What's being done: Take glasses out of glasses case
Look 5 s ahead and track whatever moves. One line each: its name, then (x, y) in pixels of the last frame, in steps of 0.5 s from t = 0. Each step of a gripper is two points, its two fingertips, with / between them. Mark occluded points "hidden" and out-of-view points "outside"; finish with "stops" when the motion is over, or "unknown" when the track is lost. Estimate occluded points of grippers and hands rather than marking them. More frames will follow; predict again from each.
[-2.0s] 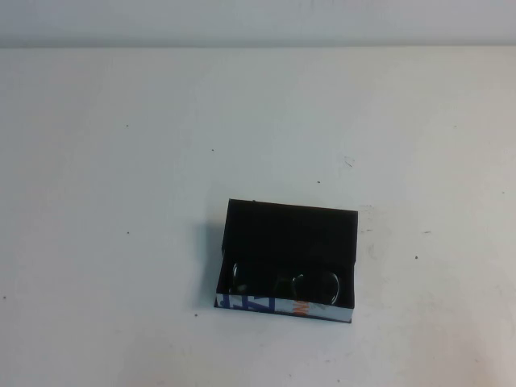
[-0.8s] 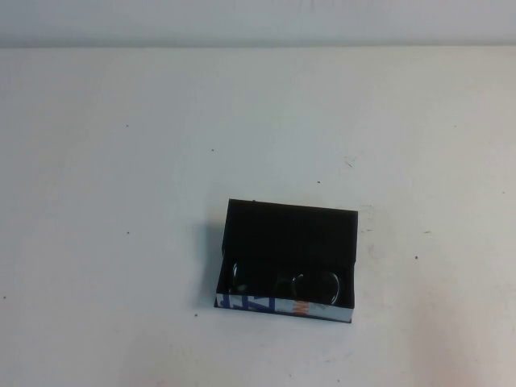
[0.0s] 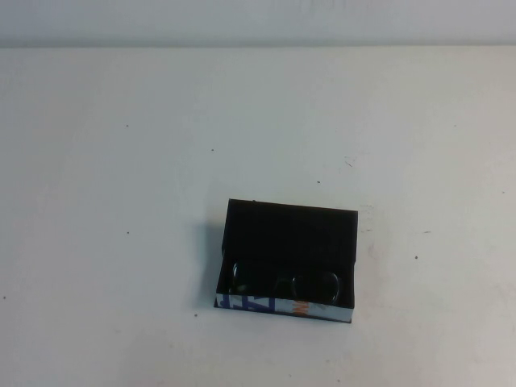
black-framed glasses: (285, 285) (285, 285) (285, 285) (286, 288) (287, 291) (288, 294) (288, 294) (289, 294) (303, 258) (318, 222) (369, 207)
robot's right gripper: outside outside outside (409, 100)/(409, 100) (300, 207)/(300, 207) (283, 273)/(288, 252) (284, 293)/(289, 272) (282, 293)/(286, 278) (287, 283)/(287, 282) (300, 227)/(301, 226) (360, 158)/(361, 157)

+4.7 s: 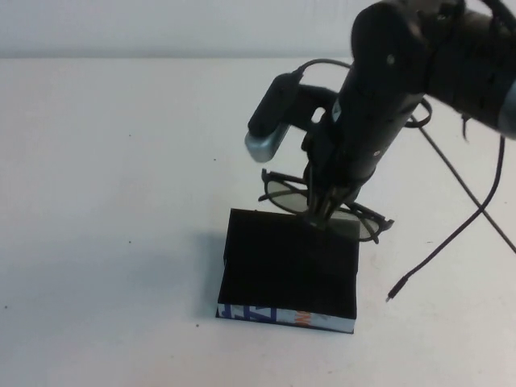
black-framed glasses: (324, 207) (399, 207) (425, 231) (426, 255) (422, 273) (416, 282) stops
robot's right gripper: (318, 203)/(319, 202) (404, 177)/(405, 176) (436, 226)/(437, 226) (436, 253)/(437, 253) (432, 261)/(438, 262) (437, 255)/(442, 256) outside outside outside outside outside

